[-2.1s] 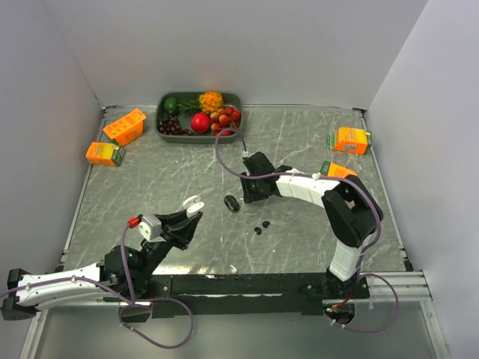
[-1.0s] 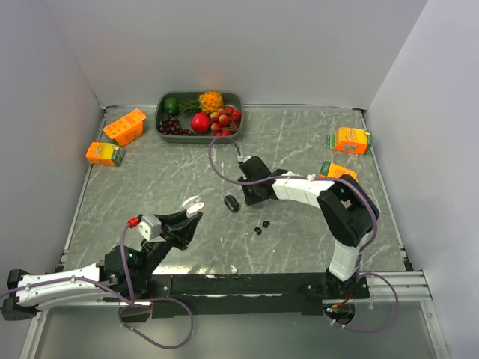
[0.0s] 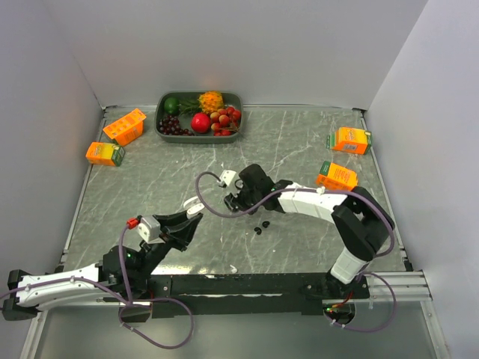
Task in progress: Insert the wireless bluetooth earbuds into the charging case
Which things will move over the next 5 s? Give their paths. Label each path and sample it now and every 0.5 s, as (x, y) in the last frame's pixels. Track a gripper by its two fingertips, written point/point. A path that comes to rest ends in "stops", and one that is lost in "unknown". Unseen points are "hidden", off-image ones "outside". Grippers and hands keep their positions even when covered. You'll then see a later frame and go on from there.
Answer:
white charging case: (193, 206) (178, 198) (164, 200) (161, 200) (160, 200) (161, 200) (163, 203) stops
robot's left gripper: (196, 209)/(201, 214) (181, 201)/(187, 203) (164, 204)/(170, 203) (164, 204)/(171, 203) (164, 204)/(170, 203) (164, 204)/(170, 203) (167, 207)/(173, 206) stops
robot's right gripper: (240, 209)/(241, 206) (240, 233)/(240, 230) (232, 233)/(233, 230) (231, 230)/(237, 208) (217, 181)/(240, 165) (236, 199)/(243, 202) (234, 220)/(244, 226) (235, 228)/(244, 233) (232, 223)/(241, 229) (231, 221)/(240, 227) (233, 225)/(239, 229)

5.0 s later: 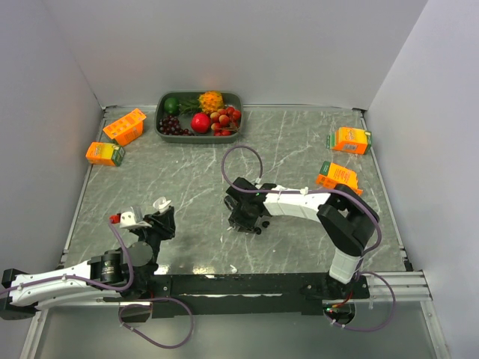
white charging case: (162, 205) (162, 205) (162, 205) (169, 202) (207, 213) (217, 224) stops
white earbud: (232, 228) (232, 229) (235, 227) (241, 201) (244, 198) (244, 206) (230, 216) (216, 226) stops
robot's left gripper: (165, 208)/(171, 207) (165, 209)/(171, 207) (165, 209)/(171, 207) (173, 206)/(179, 206) (210, 216)/(215, 222) (219, 227)/(222, 234) stops
robot's right gripper: (232, 225)/(239, 229) (234, 226)/(238, 228) (239, 224)/(241, 224) (244, 195)/(246, 194) (246, 195)/(248, 193) (246, 204)/(247, 202) (223, 224)/(224, 221) (216, 226)/(217, 223) stops

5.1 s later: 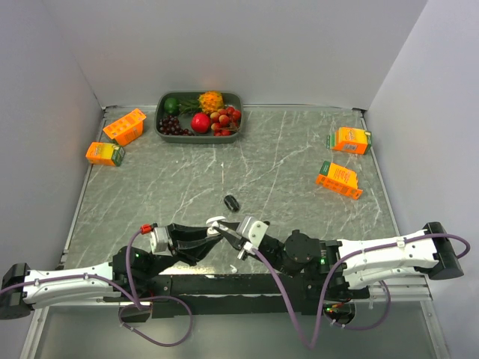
white charging case: (216, 227) (216, 227) (216, 227) (216, 227) (216, 228) (216, 228) (215, 227) (209, 223) (204, 220) (200, 218) (197, 214)
white earbud: (215, 225) (213, 227) (213, 227) (214, 227) (215, 228) (214, 230) (212, 230) (207, 226) (201, 224) (198, 221) (195, 217)
robot's left gripper: (219, 228)/(222, 236) (219, 229)/(222, 236) (219, 229)/(222, 236) (219, 229)/(222, 236) (219, 230)/(222, 237) (219, 231)/(222, 239) (218, 229)/(221, 237) (212, 225)/(215, 233) (207, 222)/(211, 229) (202, 221)/(205, 227) (199, 217)/(203, 222)
robot's right gripper: (214, 225)/(216, 223) (212, 227)/(214, 224) (213, 227)/(214, 225) (214, 227)/(215, 225) (215, 228)/(216, 225) (213, 230)/(215, 228) (211, 237)/(223, 217) (241, 220)/(258, 200) (240, 242)/(248, 233) (243, 273)/(254, 259) (229, 277)/(244, 265)

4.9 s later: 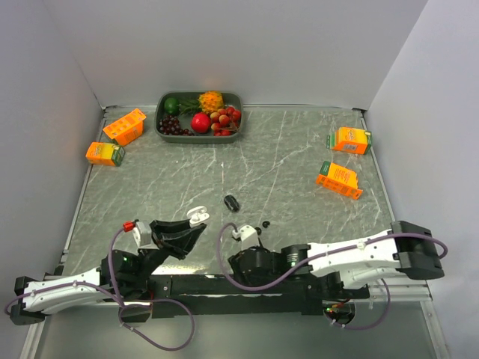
robot's right gripper: (235, 277)/(250, 265) (232, 274)/(245, 265) (230, 271)/(239, 265) (234, 268)/(237, 266) (255, 218)/(258, 218) (249, 212)/(252, 213) (253, 215)/(256, 215) (256, 211)/(264, 211) (261, 204)/(274, 205) (247, 214)/(260, 213) (253, 214)/(261, 212)

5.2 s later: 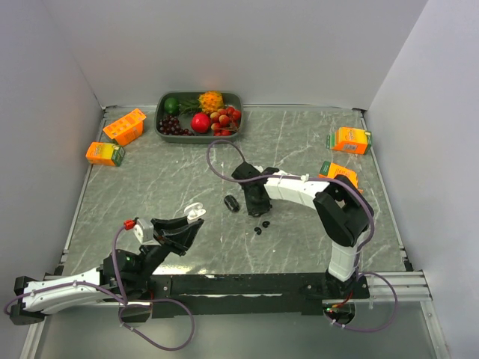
robot's right gripper: (254, 214)/(260, 213) (259, 213)/(259, 213) (252, 211)/(252, 210) (244, 214)/(250, 206) (249, 192)/(266, 187) (248, 211)/(259, 206) (249, 218)/(257, 213) (248, 216)/(254, 212) (248, 217)/(256, 212) (250, 215)/(254, 213) (245, 195)/(249, 194)

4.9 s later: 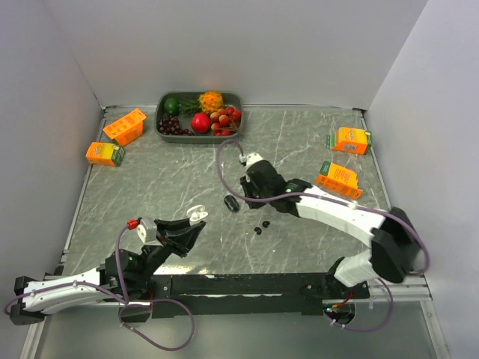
white earbud: hidden (237, 192) (230, 198) (220, 201) (213, 202) (208, 210) (208, 213) (210, 212) hidden (245, 212) (245, 209)
robot's right gripper: (247, 199)/(250, 198) (238, 192)/(240, 190) (230, 198)/(230, 196) (220, 204)/(221, 202) (212, 201)/(212, 199) (208, 209)/(208, 206) (207, 212)/(208, 209) (221, 207)/(222, 204) (246, 203)/(249, 203) (241, 206)/(244, 207) (245, 205)/(251, 206)

